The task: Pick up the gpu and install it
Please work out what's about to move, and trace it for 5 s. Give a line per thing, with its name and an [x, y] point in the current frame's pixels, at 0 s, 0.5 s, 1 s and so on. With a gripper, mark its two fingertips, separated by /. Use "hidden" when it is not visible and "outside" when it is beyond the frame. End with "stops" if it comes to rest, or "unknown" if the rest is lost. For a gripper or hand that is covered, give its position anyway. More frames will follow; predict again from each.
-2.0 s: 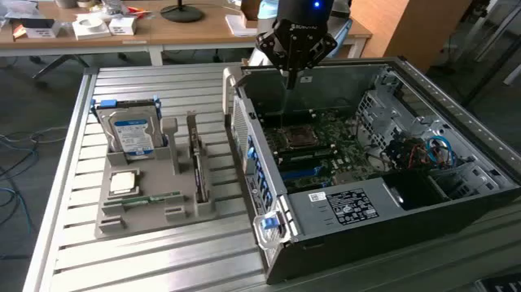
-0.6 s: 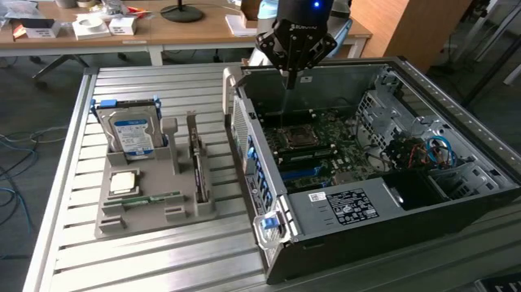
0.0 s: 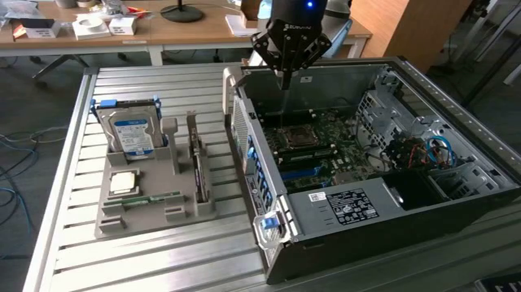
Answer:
gripper: [266, 98]/[266, 98] [260, 98]/[260, 98] [253, 99]/[253, 99] [246, 99]/[246, 99] [239, 100]/[239, 100] [232, 100]/[232, 100] [225, 100]/[225, 100] [217, 100]/[217, 100] [209, 100]/[208, 100] [199, 99]/[199, 99] [190, 99]/[190, 99]

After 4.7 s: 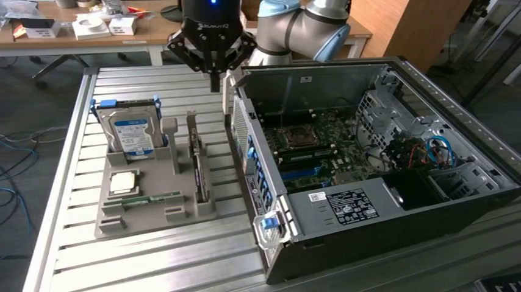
gripper: [196, 99]/[195, 99] [187, 99]/[187, 99] [178, 98]/[177, 98] [171, 98]/[170, 98] [170, 98]/[170, 98] [169, 101]/[169, 101] [170, 105]/[169, 105] [170, 110]/[169, 110] [170, 114]/[170, 114] [170, 117]/[170, 117] [171, 119]/[170, 119]

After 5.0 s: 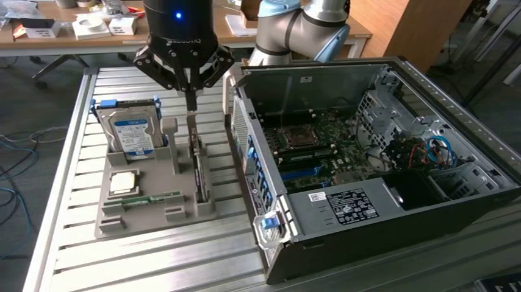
gripper: [171, 119]/[170, 119] [171, 119]/[170, 119] [171, 119]/[170, 119] [172, 119]/[169, 119] [178, 119]/[163, 120] [178, 119]/[163, 120] [180, 119]/[161, 120] [180, 122]/[161, 123] [181, 126]/[162, 127] [181, 131]/[162, 131] [181, 135]/[163, 135]

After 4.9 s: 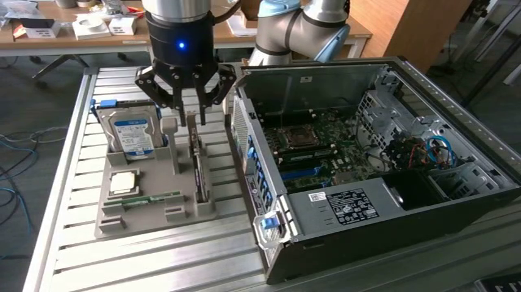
gripper: [181, 134]/[163, 135] [181, 138]/[163, 138] [181, 141]/[163, 142] [181, 142]/[164, 143] [181, 144]/[164, 144] [181, 144]/[164, 145] [182, 145]/[164, 146] [182, 146]/[164, 147] [182, 149]/[165, 150] [182, 152]/[165, 153] [182, 155]/[165, 156]

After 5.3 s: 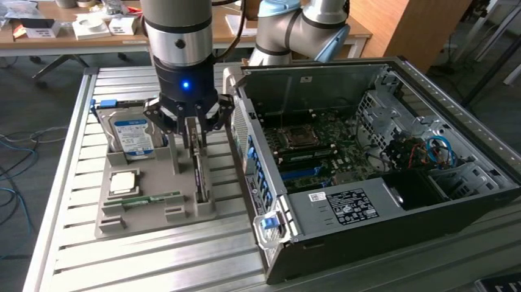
gripper: [182, 155]/[165, 156] [183, 155]/[164, 156] [184, 156]/[163, 158] [185, 160]/[164, 161] [186, 163]/[165, 164] [186, 165]/[166, 167] [186, 167]/[166, 169] [186, 168]/[166, 170] [186, 171]/[166, 173] stops

